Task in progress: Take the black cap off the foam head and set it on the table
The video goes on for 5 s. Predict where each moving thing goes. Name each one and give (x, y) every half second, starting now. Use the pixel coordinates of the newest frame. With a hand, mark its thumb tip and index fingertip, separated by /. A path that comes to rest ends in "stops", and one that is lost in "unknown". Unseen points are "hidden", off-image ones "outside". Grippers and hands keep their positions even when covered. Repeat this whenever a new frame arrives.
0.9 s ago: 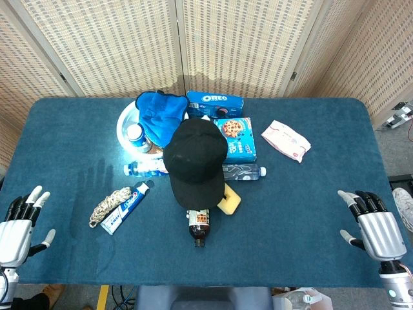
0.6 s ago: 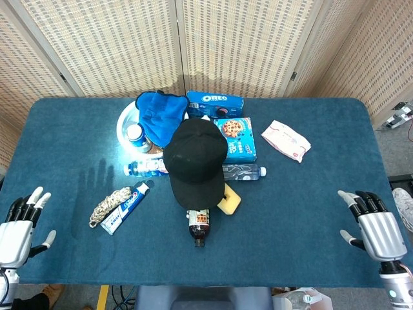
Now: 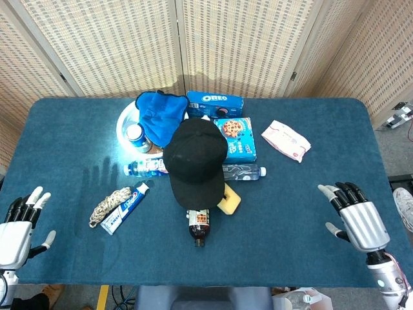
black baseball cap: (196, 161) (196, 161) (196, 161) (196, 161) (196, 161) (196, 161) (197, 159) (196, 157) (197, 156) (197, 155) (196, 151)
right robot hand: (327, 224)/(319, 187) (285, 219)/(267, 187) (249, 221)/(225, 196) (227, 217)/(205, 198) (211, 211)/(190, 196) (203, 205)/(182, 191) (200, 201)/(179, 188) (197, 196)/(184, 190) (197, 193)/(189, 190) (197, 191)/(191, 189) (197, 185)/(191, 184)

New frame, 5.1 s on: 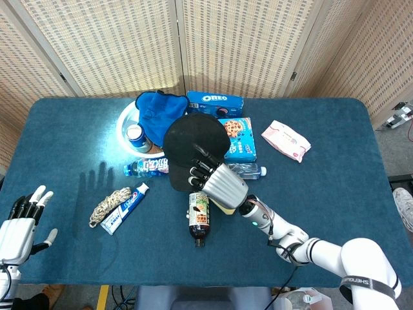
black baseball cap: (196, 150) (194, 141) (206, 114) (254, 101) (283, 136) (296, 157) (293, 165) (294, 167) (299, 170) stops
right robot hand: (197, 184)/(191, 182) (197, 174)/(191, 171) (206, 149)/(201, 145) (251, 138)/(245, 134) (278, 167)/(274, 162) (285, 185)/(281, 181) (282, 196)/(279, 189) (284, 201)/(274, 175) (287, 216)/(274, 183) (308, 212)/(300, 180) (334, 218)/(331, 194)

